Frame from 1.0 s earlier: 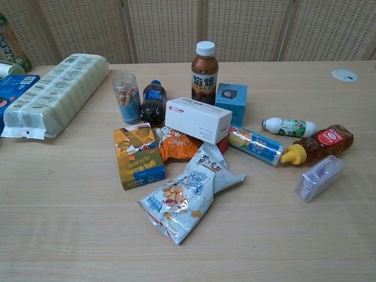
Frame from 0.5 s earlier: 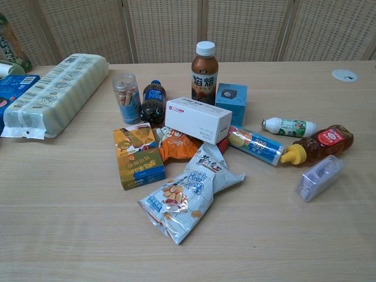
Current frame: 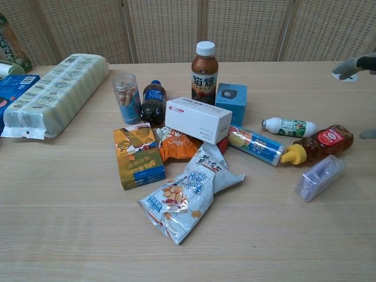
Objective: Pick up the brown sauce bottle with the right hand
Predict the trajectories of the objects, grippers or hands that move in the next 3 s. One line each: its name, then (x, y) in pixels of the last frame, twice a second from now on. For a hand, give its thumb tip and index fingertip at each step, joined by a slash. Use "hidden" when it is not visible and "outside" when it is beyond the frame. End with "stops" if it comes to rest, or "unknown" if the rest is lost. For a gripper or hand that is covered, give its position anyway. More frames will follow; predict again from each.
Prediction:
brown sauce bottle with yellow cap: (320, 145) (320, 145) (319, 145) (324, 146) (334, 139) (344, 98) (350, 26)
small white bottle with green label: (290, 127) (290, 127) (290, 127) (291, 128) (300, 122) (318, 116) (329, 110)
blue plastic wrap roll: (224, 132) (224, 132) (224, 132) (222, 129) (220, 125) stops
right robot hand: (360, 136)/(333, 72) (319, 147)/(295, 93) (317, 156)/(296, 109) (318, 158)/(302, 123) (323, 150)/(320, 125) (338, 109)/(342, 84) (353, 42)/(362, 14)

